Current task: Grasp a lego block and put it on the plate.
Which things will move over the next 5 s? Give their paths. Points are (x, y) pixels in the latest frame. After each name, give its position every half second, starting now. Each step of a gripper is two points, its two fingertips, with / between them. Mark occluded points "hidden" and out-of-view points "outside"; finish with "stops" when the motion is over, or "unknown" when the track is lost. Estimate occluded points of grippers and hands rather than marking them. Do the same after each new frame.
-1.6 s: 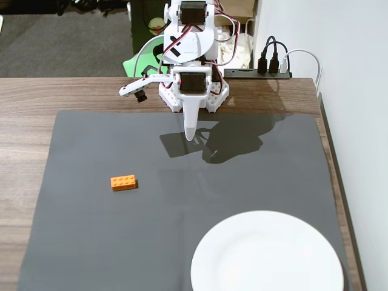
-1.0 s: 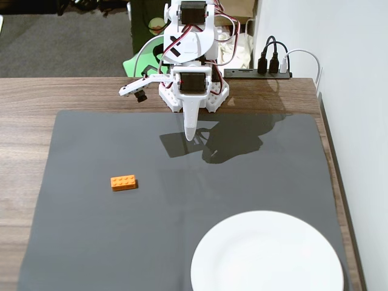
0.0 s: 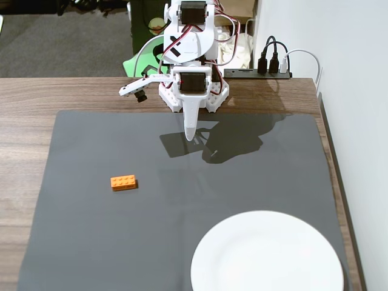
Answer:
gripper: (189, 140)/(189, 140) (185, 141)/(185, 141) (165, 140)/(165, 140) (140, 137)/(140, 137) (126, 145)/(126, 145) (117, 153)/(117, 153) (117, 150)/(119, 180) (112, 160)/(120, 197) (114, 172)/(122, 209) (119, 178)/(127, 207) (118, 184)/(124, 205)

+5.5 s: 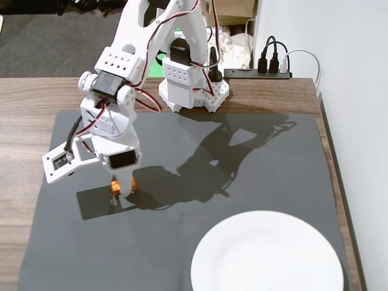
orange lego block: (124, 186) (124, 186) (133, 183) (173, 187) (212, 190) (247, 199) (261, 220) (271, 252) (278, 275) stops
gripper: (120, 187)/(123, 195) (120, 186)/(123, 192) (129, 188)/(136, 191) (166, 197)/(174, 196) (204, 193)/(212, 192) (241, 205)/(249, 203) (257, 228)/(266, 226) (250, 232)/(261, 230) (250, 229)/(267, 227) (247, 191)/(247, 191) (232, 160)/(232, 160)

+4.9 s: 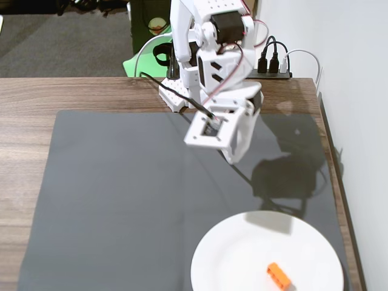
gripper: (234, 165)/(234, 165) (217, 150)/(217, 150) (197, 144)/(197, 144) (191, 140)/(191, 140) stops

